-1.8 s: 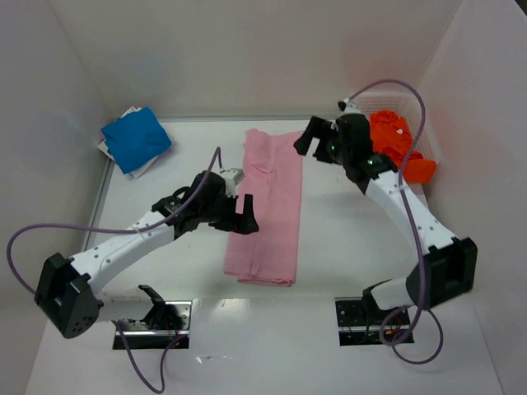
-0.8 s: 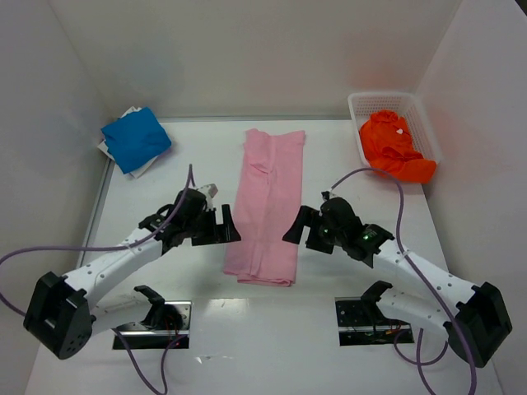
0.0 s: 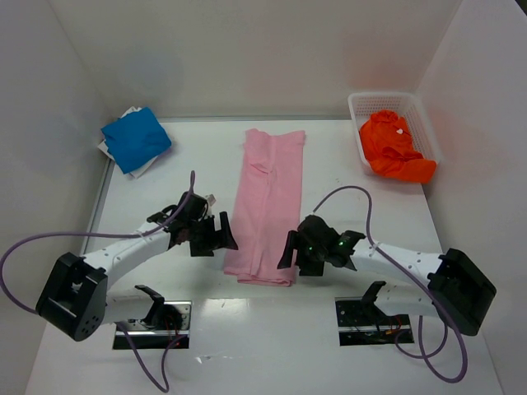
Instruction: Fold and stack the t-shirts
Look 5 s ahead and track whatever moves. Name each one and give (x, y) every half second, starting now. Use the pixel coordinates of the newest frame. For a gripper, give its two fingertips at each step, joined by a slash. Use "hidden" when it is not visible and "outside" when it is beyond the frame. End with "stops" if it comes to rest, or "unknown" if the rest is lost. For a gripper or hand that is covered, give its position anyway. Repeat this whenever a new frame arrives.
pink t-shirt: (268, 207) (268, 207) (268, 207) (268, 207) (268, 207) (268, 207) (268, 207) (270, 202) (271, 190) (272, 178) (272, 173)
robot's left gripper: (214, 254)/(236, 247) (216, 256)/(238, 250) (219, 263)/(240, 257) (227, 267)/(247, 264) (230, 268)/(249, 263) (231, 268)/(247, 264) (233, 268)/(242, 266) (235, 269)/(235, 269) (245, 229)/(245, 229) (246, 201)/(246, 201) (249, 181)/(249, 181)
robot's right gripper: (278, 267)/(299, 273) (283, 271)/(290, 273) (293, 269)/(294, 269) (298, 268)/(299, 269) (298, 268)/(303, 271) (291, 269)/(302, 275) (293, 273)/(294, 273) (295, 267)/(295, 267) (301, 223)/(301, 223) (298, 193)/(298, 193) (295, 174)/(295, 174)

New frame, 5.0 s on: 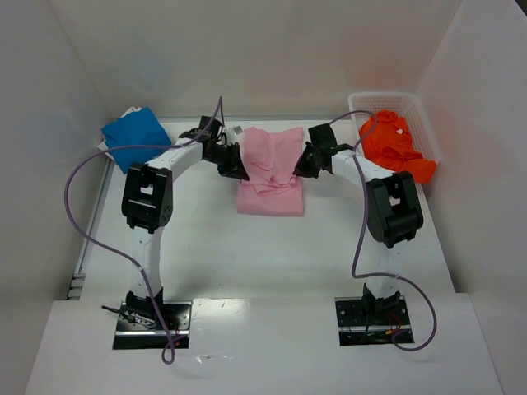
robot's left gripper: (249, 179)/(249, 179) (244, 181)/(249, 180) (237, 168)/(250, 166) (257, 207)/(269, 207) (255, 202)/(268, 201) (255, 204)/(267, 203) (254, 203)/(267, 202) (249, 188)/(262, 185) (246, 162)/(257, 159) (251, 173)/(261, 170) (250, 166)/(262, 163)
robot's right gripper: (295, 173)/(295, 173) (300, 173)/(301, 173) (295, 163)/(305, 168) (279, 183)/(281, 184) (280, 195)/(282, 195) (278, 188)/(280, 189) (275, 161)/(277, 161) (284, 145)/(289, 147) (294, 172)/(298, 174) (292, 171)/(296, 173) (290, 170)/(293, 172)

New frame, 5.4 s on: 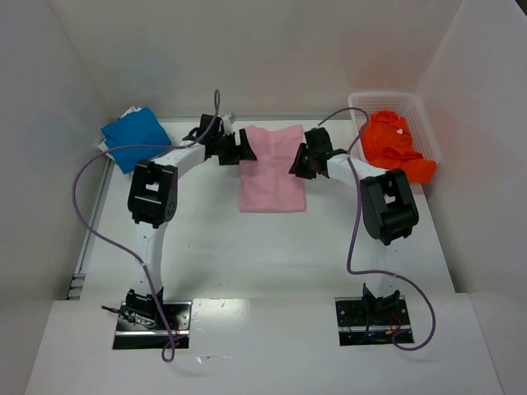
pink t-shirt: (273, 170) (273, 170) (273, 170) (273, 170) (273, 170) (272, 173) (271, 171) (269, 166) (268, 163) (273, 157) (273, 158)
robot's left gripper: (239, 162)/(256, 159) (235, 182)/(255, 180) (230, 208)/(248, 205) (235, 207)/(250, 205) (245, 208)/(245, 208) (247, 212)/(247, 212) (244, 188)/(244, 188) (239, 154)/(239, 154) (242, 146)/(242, 146) (242, 132)/(249, 131) (229, 141)/(248, 140)
robot's right gripper: (290, 172)/(296, 174) (297, 185)/(316, 192) (296, 208)/(312, 213) (298, 205)/(309, 209) (303, 206)/(303, 206) (304, 207)/(304, 207) (306, 183)/(306, 183) (301, 150)/(301, 150) (297, 145)/(297, 145) (304, 137)/(306, 138) (295, 141)/(312, 149)

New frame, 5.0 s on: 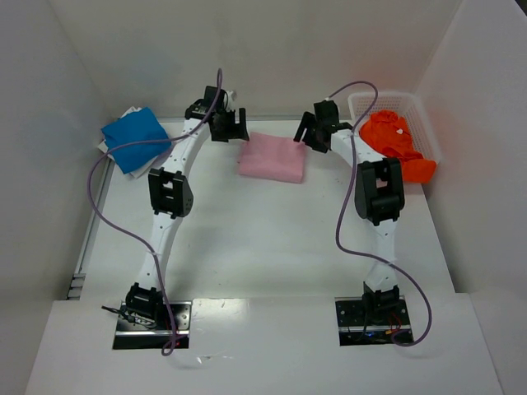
pink t-shirt: (273, 158) (273, 158) (273, 158) (273, 158) (270, 160) (267, 164) stops
robot's left gripper: (229, 141)/(248, 140) (229, 174)/(247, 172) (237, 161)/(248, 160) (244, 167)/(247, 166) (244, 175)/(244, 175) (242, 177)/(242, 177) (234, 181)/(247, 180) (221, 146)/(242, 148) (213, 140)/(236, 143) (222, 168)/(242, 164) (225, 167)/(243, 160)
robot's right gripper: (295, 140)/(312, 148) (296, 165)/(314, 172) (296, 162)/(313, 169) (296, 161)/(311, 167) (296, 162)/(309, 169) (294, 163)/(308, 169) (293, 163)/(310, 171) (299, 142)/(321, 150) (304, 145)/(327, 153) (298, 147)/(320, 155) (297, 139)/(320, 147)

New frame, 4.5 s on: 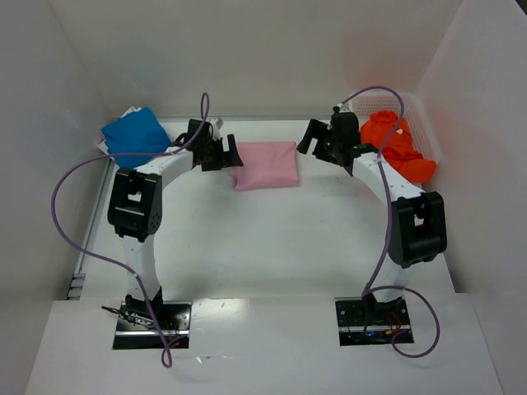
pink t-shirt: (264, 165) (264, 165) (264, 165) (268, 165) (264, 161) (255, 154) (215, 132) (184, 126) (165, 116) (155, 116) (147, 122)
robot's left gripper: (222, 168)/(242, 164) (225, 167)/(243, 160) (233, 165)/(249, 156) (240, 166)/(254, 156) (250, 166)/(250, 166) (233, 149)/(233, 149) (194, 121)/(194, 121) (166, 113)/(166, 113) (154, 97)/(154, 97) (134, 105)/(134, 105) (118, 115)/(118, 115)
robot's right gripper: (298, 147)/(320, 155) (297, 139)/(320, 147) (294, 136)/(316, 144) (294, 139)/(316, 146) (298, 146)/(321, 152) (303, 148)/(326, 155) (305, 158)/(328, 165) (305, 158)/(328, 165) (305, 160)/(328, 168) stops

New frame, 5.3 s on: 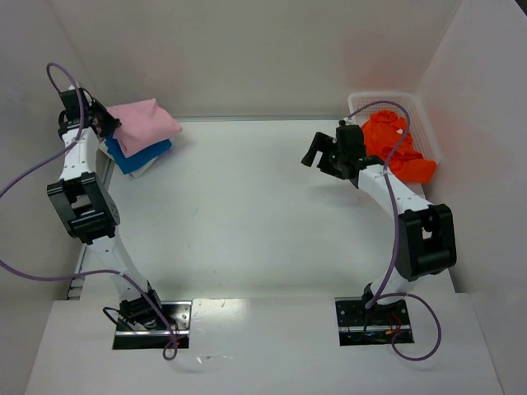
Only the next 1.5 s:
pink t-shirt: (143, 126) (135, 132) stops
robot's left gripper: (119, 124)/(119, 124) (110, 140)/(110, 140) (99, 142)/(115, 126) (106, 121)/(130, 109)

